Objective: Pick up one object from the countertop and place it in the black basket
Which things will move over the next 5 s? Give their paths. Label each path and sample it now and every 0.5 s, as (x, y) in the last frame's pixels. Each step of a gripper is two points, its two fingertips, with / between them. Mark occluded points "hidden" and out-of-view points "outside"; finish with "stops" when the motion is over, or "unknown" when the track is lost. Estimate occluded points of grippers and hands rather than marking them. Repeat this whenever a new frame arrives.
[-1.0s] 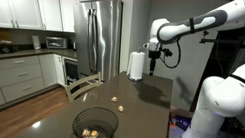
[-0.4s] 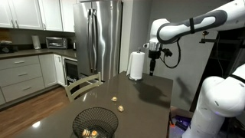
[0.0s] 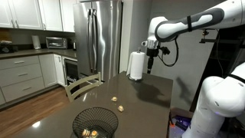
gripper: (150, 69)/(149, 73) (140, 67)/(138, 71) (128, 68)/(126, 72) (120, 75)/(116, 78) (117, 85)/(113, 89) (117, 92)/(112, 97) (116, 94)/(111, 99) (115, 96)/(112, 101) (116, 98)/(113, 101) (115, 99)/(113, 101) (115, 98)/(114, 100)

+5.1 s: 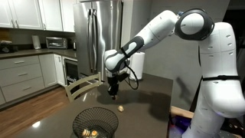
small beige food piece: (115, 97) (115, 94) (116, 91) (113, 92) (110, 96) (106, 101) (102, 105) (102, 106) (102, 108) (103, 115) (104, 123)
gripper: (116, 98)/(114, 99) (115, 94)/(114, 96) (116, 91)/(115, 92) (113, 92)/(113, 94) (109, 96)/(110, 99) (102, 100)/(103, 103) (100, 105)/(103, 107) (101, 109)/(104, 111) (101, 110)/(104, 112) (99, 109)/(105, 112) (97, 105)/(108, 111)

